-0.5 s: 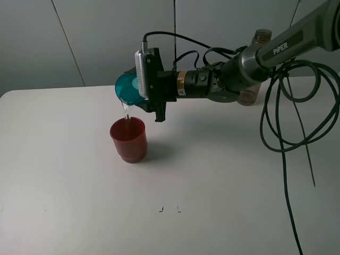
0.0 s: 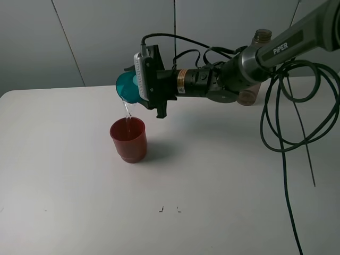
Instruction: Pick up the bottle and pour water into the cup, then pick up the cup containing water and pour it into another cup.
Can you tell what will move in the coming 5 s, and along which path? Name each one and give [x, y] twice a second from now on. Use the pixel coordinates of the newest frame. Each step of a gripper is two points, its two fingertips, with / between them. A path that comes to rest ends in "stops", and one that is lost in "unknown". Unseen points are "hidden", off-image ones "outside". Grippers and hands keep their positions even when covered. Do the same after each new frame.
teal translucent cup: [135, 87] [134, 87] [133, 87] [132, 87] [130, 90] [134, 85] [142, 72] [150, 58] [165, 59] [174, 78] [174, 91]
black robot gripper: [133, 100]/[124, 69] [135, 99]/[123, 69] [137, 97]/[121, 69] [139, 96]/[119, 69] [141, 94]/[115, 72] [141, 89]/[121, 70] [139, 78]/[137, 63] [138, 67]/[153, 56] [147, 66]/[172, 59] [158, 83]/[180, 76] [160, 96]/[181, 88]

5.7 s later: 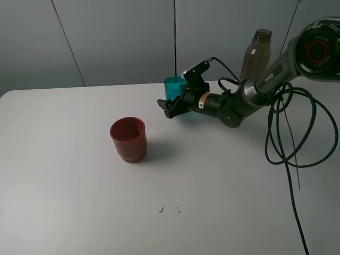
black robot gripper: [158, 102]/[186, 89] [168, 106]/[194, 92] [212, 103]/[236, 96] outside outside outside outside outside outside outside outside

